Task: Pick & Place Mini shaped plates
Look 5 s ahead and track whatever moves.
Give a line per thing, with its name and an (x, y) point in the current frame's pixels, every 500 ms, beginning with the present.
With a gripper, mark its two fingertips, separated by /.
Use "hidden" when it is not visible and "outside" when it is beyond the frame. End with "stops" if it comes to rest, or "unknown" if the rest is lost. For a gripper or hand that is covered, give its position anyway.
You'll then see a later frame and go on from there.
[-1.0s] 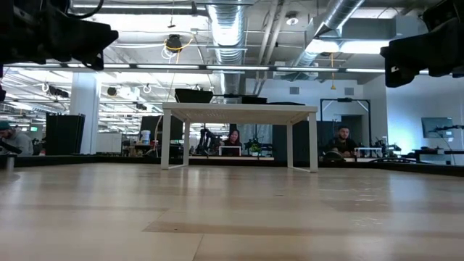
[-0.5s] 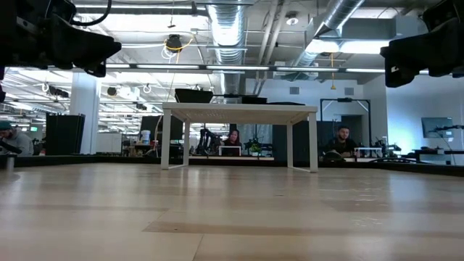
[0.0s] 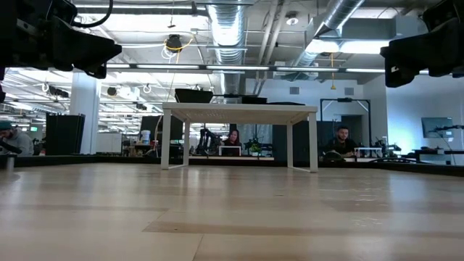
robot's left gripper: (120, 49)/(113, 45) (120, 49)/(113, 45) (118, 43)/(112, 37) (113, 56)/(107, 50) (121, 63)/(117, 57) (115, 56)/(109, 49) stops

